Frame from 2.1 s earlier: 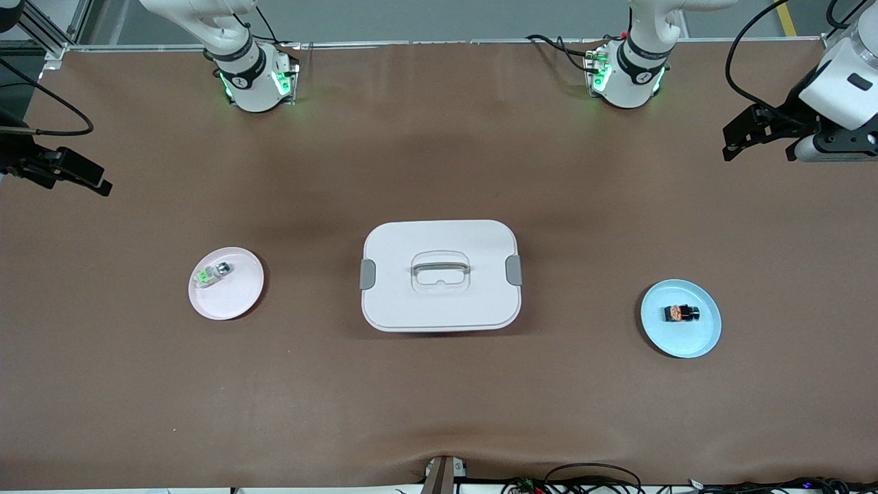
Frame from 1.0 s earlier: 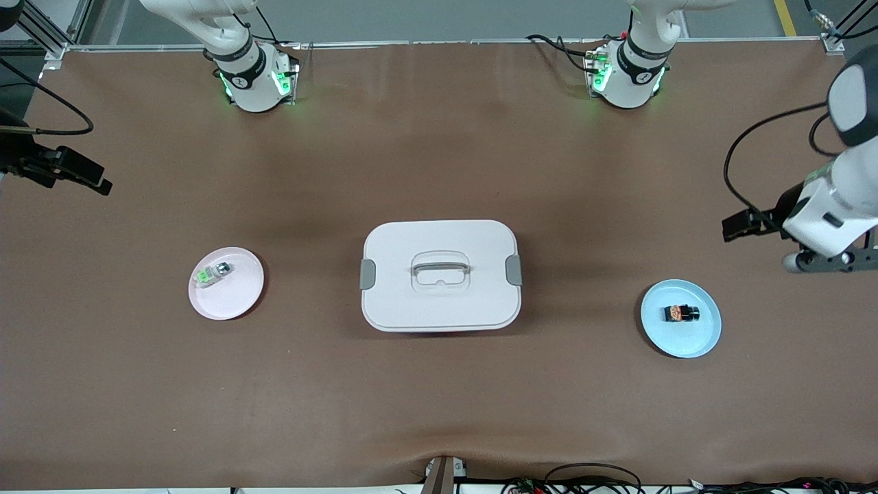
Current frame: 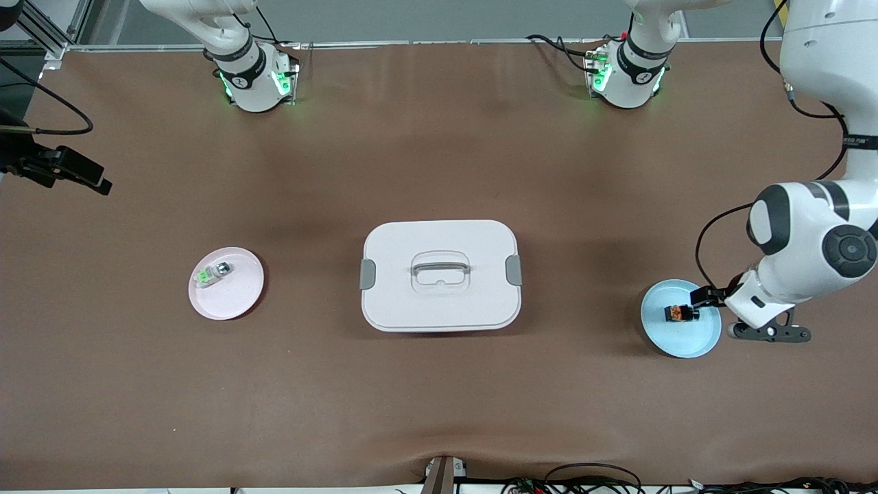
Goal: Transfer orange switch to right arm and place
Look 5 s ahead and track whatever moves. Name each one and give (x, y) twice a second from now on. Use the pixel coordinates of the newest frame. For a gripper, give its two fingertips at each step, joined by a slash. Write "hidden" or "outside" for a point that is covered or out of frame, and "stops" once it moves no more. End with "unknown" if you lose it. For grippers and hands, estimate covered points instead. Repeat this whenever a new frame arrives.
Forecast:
orange and black switch: (682, 313) (682, 313) (682, 313) (679, 313) (678, 313) (682, 315) (687, 315) (647, 303) (600, 289) (521, 263) (452, 240)
robot's left gripper: (696, 307)/(739, 309) (673, 315)/(711, 316) (664, 314)/(701, 315) (662, 313)/(698, 314) (662, 312)/(690, 312) (668, 316)/(695, 316) (673, 319)/(703, 318) (641, 306)/(670, 300) (586, 294)/(613, 281) (507, 266)/(532, 248) (440, 245)/(460, 220)
robot's right gripper: (56, 183)/(107, 189) (57, 182)/(108, 189) (57, 182)/(108, 189) (57, 182)/(108, 189) (57, 182)/(108, 189) (56, 182)/(108, 189) (50, 182)/(102, 189) (47, 182)/(99, 189) (46, 182)/(99, 188) (57, 185)/(110, 191) (118, 195)/(165, 196)

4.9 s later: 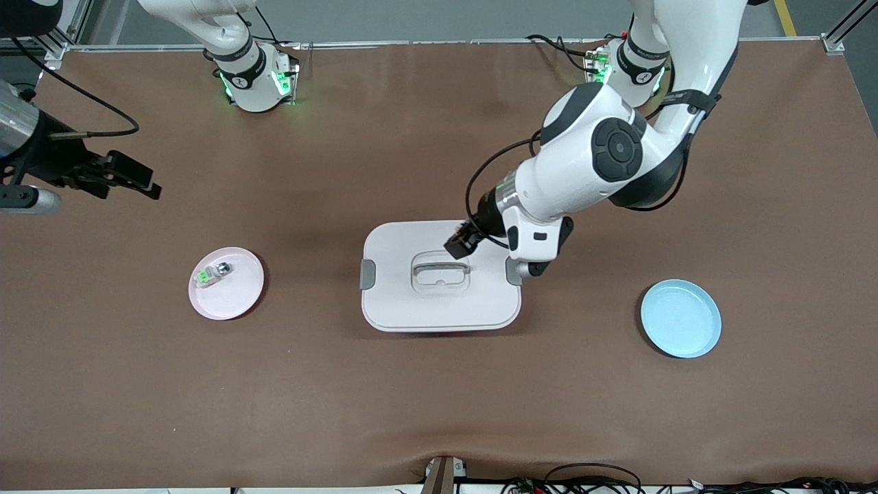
orange and black switch: (460, 244) (409, 214) (392, 202) (383, 196) (383, 199) (383, 200) (383, 200) (384, 203) (384, 205) (382, 208) (361, 216)
robot's left gripper: (448, 248)/(469, 224) (396, 219)/(414, 191) (373, 201)/(388, 172) (372, 201)/(388, 172) (372, 206)/(386, 177) (371, 207)/(385, 177) (371, 207)/(385, 177) (374, 211)/(388, 181) (374, 213)/(389, 178) (383, 225)/(397, 182) (465, 273)/(470, 226)
robot's right gripper: (109, 193)/(157, 194) (212, 200)/(249, 204) (310, 199)/(344, 197) (335, 187)/(364, 185) (351, 178)/(377, 173) (362, 186)/(388, 184) (368, 191)/(390, 189) (381, 201)/(393, 200) (382, 201)/(393, 200) (384, 203)/(394, 202) (356, 210)/(370, 205)

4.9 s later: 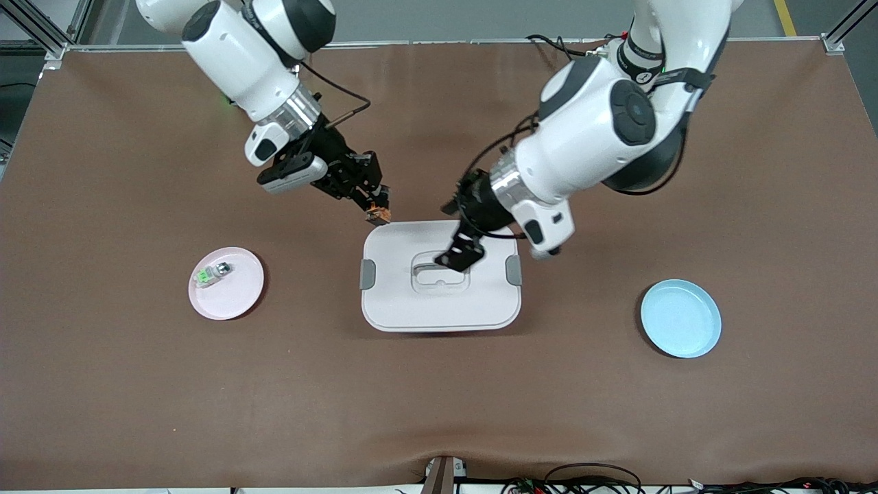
orange and black switch: (377, 211) (322, 227) (267, 245) (242, 261) (226, 274) (235, 283) stops
robot's left gripper: (436, 260)/(443, 214) (525, 278)/(533, 232) (606, 278)/(615, 232) (666, 288)/(695, 250) (713, 283)/(762, 259) (738, 261)/(798, 249) (736, 212)/(795, 207) (741, 195)/(801, 194) (720, 189)/(778, 191) (721, 177)/(780, 180) (721, 171)/(780, 173)
robot's right gripper: (370, 207)/(383, 203) (321, 221)/(335, 212) (255, 249)/(265, 236) (216, 269)/(222, 255) (220, 278)/(224, 265) (230, 287)/(233, 275) (230, 290)/(233, 277) (227, 303)/(234, 273) (216, 307)/(227, 270) (182, 288)/(201, 250) (154, 266)/(183, 233)

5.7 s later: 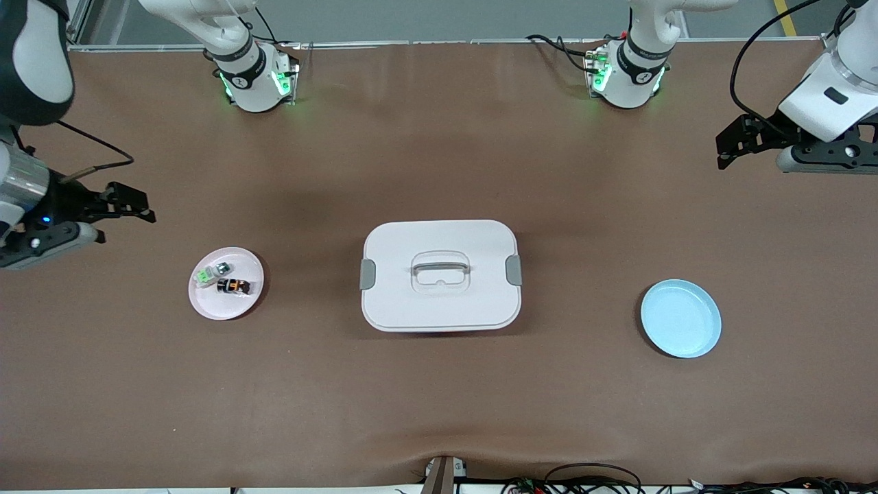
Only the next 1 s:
robot's right gripper: (106, 237)/(152, 218) (68, 234)/(121, 222) (43, 224)/(103, 214)

